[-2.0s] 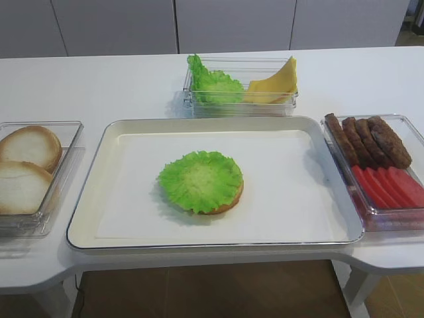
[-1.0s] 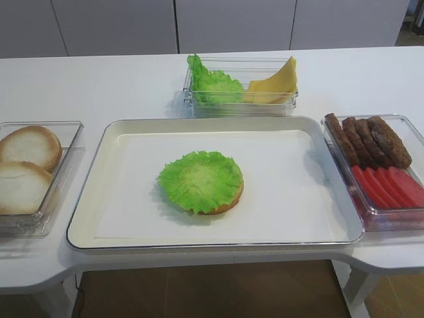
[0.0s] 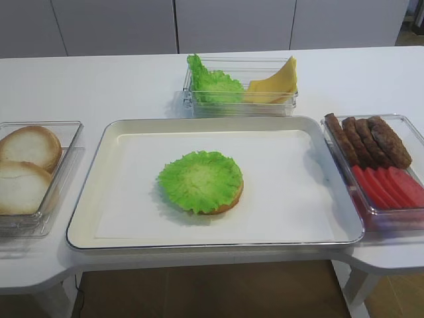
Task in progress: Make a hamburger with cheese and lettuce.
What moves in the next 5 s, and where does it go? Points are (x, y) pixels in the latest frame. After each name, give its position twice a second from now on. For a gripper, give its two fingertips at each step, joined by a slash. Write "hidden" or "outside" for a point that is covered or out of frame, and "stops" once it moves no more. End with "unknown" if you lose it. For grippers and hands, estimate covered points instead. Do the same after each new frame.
red tomato slice: (368, 189) (368, 189) (368, 189) (368, 189) (368, 189) (368, 189) (368, 189) (368, 189) (368, 189) (366, 186) (373, 168)
robot's right gripper: outside outside outside (369, 160)/(394, 156) (351, 187)/(374, 182) (354, 188)/(373, 183) (357, 186)/(369, 183) (360, 185)/(367, 183) (360, 185)/(367, 183) (359, 168)/(365, 167) (367, 148)/(374, 146)

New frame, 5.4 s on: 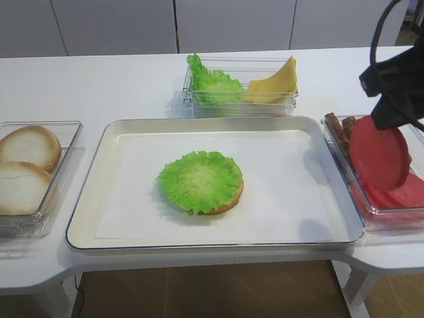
red tomato slice: (379, 153) (325, 145) (270, 136) (238, 133) (235, 136) (232, 139) (229, 145) (227, 150) (209, 174) stops
robot's right gripper: (378, 121)/(385, 120) (350, 74)/(357, 73) (255, 94)/(261, 92) (222, 123)/(227, 121) (220, 119)/(224, 116) (219, 121)/(223, 118) (214, 129)/(218, 127) (207, 135)/(212, 132) (195, 142)/(210, 135) (201, 151)/(218, 143) (288, 110)/(307, 106)

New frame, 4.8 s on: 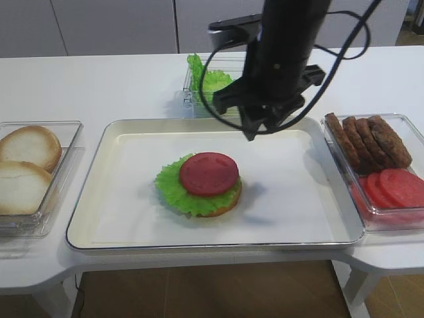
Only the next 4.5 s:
robot's right gripper: (245, 138)/(263, 131) (358, 87)/(380, 85) outside outside stops

